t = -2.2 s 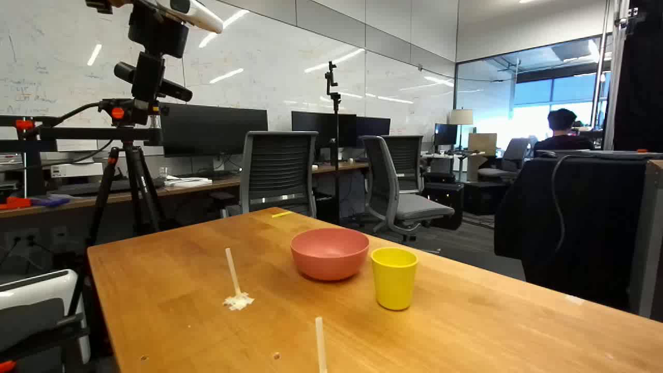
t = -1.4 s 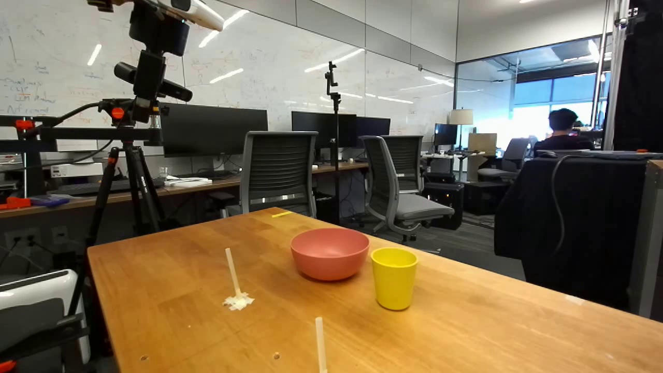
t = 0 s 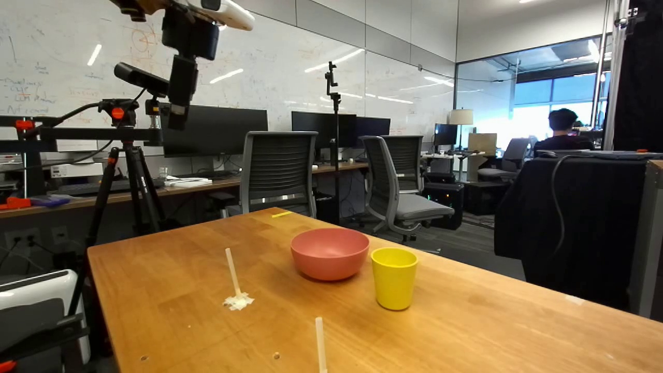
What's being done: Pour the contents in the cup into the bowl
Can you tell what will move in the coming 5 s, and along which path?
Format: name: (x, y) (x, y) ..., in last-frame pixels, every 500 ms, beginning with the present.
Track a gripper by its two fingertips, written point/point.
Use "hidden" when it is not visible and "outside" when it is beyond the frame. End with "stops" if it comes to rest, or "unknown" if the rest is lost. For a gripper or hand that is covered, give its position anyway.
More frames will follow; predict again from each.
gripper: (177, 129)/(180, 122) (246, 127)/(245, 118) (311, 128)/(305, 120) (358, 156)/(353, 147) (372, 187)/(368, 175) (378, 225)/(373, 211) (387, 249)/(381, 232) (393, 268)/(386, 250) (412, 273)/(402, 255) (419, 277)/(406, 261) (411, 291)/(402, 278)

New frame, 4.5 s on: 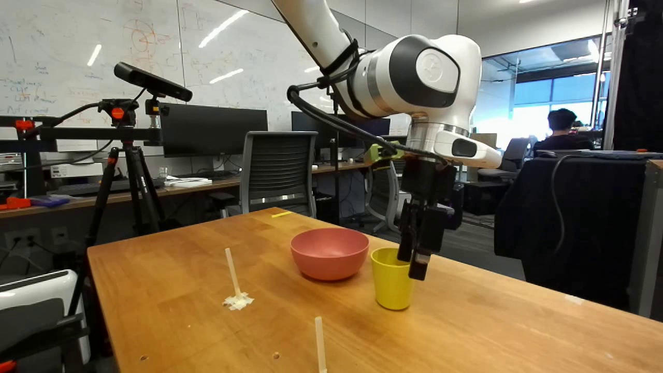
yellow plastic cup: (394, 278) (394, 278) (399, 277) (403, 275) (399, 262) (384, 232) (378, 212) (375, 222) (369, 226) (357, 217) (349, 206)
gripper: (418, 279)/(405, 262) (410, 291)/(402, 279) (410, 280)/(408, 278) (410, 274)/(409, 273) (406, 261)/(405, 260) (390, 228)/(389, 228) (382, 195)/(381, 195) (378, 215)/(377, 215) (371, 222)/(370, 222) (357, 213)/(356, 213) (345, 201)/(345, 201)

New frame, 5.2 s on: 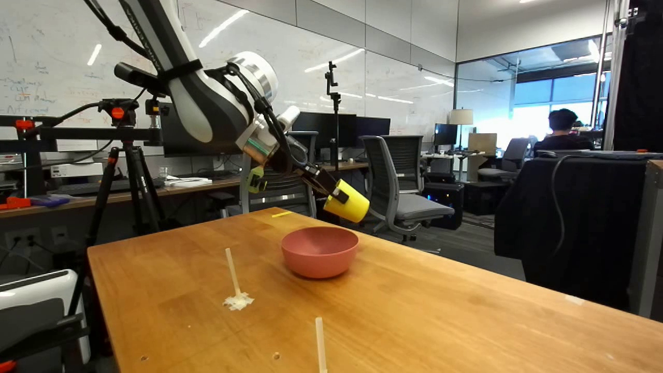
yellow plastic cup: (347, 202) (349, 203) (352, 204) (350, 199) (350, 194) (350, 188) (351, 182) (351, 180) (352, 177) (351, 173) (350, 171)
gripper: (345, 199)/(345, 199) (351, 197)/(350, 197) (352, 203)/(351, 203) (348, 202)/(347, 202) (347, 194)/(346, 193) (347, 189)/(346, 189) (349, 182)/(348, 182) (347, 181)/(347, 181) (349, 176)/(348, 176) (350, 172)/(349, 172) (349, 170)/(348, 170)

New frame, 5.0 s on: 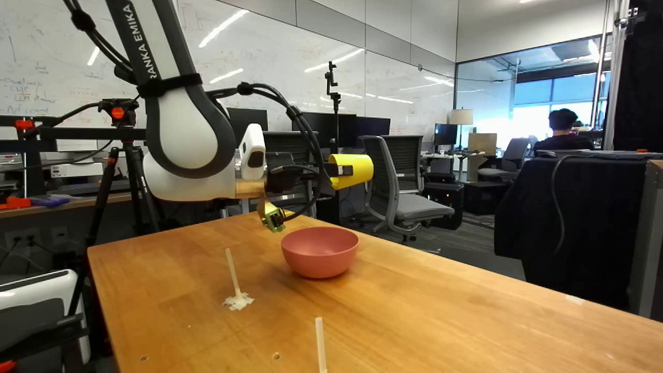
yellow plastic cup: (350, 171) (345, 170) (341, 168) (340, 165) (339, 161) (340, 154) (348, 148) (354, 148) (361, 159) (368, 170) (380, 181)
small yellow and white pieces: hidden (321, 252) hidden hidden hidden (315, 183) (323, 251) (328, 253) stops
gripper: (349, 170)/(348, 170) (343, 169)/(342, 169) (340, 167)/(339, 167) (339, 165)/(337, 165) (336, 160)/(335, 161) (337, 152)/(336, 153) (346, 147)/(345, 147) (350, 143)/(349, 144) (349, 142)/(348, 143) (357, 160)/(356, 161) (384, 181)/(382, 181)

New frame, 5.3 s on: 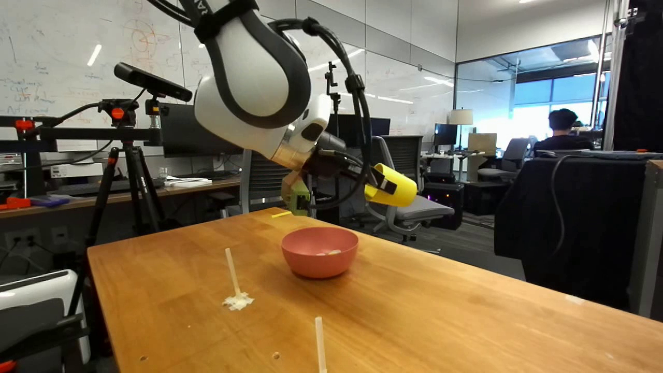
yellow plastic cup: (391, 187) (377, 199) (354, 227) (325, 245) (295, 251) (293, 223) (307, 233) (322, 246) (336, 258) (346, 264) (351, 268)
pink bowl: (320, 252) (320, 252) (313, 250) (296, 244) (284, 238) stops
gripper: (392, 188)/(390, 188) (380, 202)/(379, 201) (357, 231)/(356, 230) (326, 262)/(325, 260) (294, 257)/(294, 256) (288, 229)/(288, 227) (314, 206)/(314, 205) (321, 239)/(322, 237) (336, 260)/(336, 259) (351, 271)/(351, 269) (353, 271)/(353, 269)

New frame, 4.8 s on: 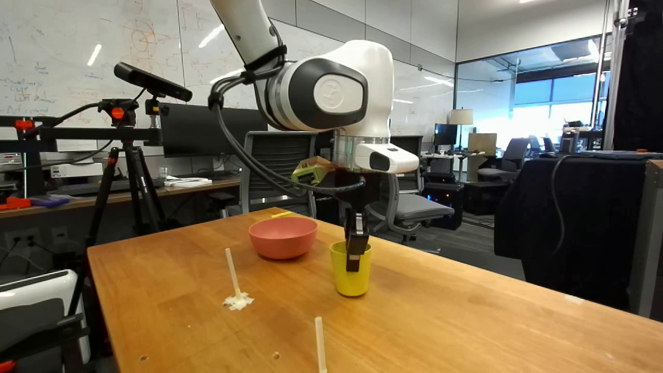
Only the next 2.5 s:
gripper: (353, 271)/(353, 269) (352, 276)/(350, 268) (352, 280)/(347, 258) (349, 271)/(342, 245) (338, 250)/(331, 226) (324, 239)/(318, 215)

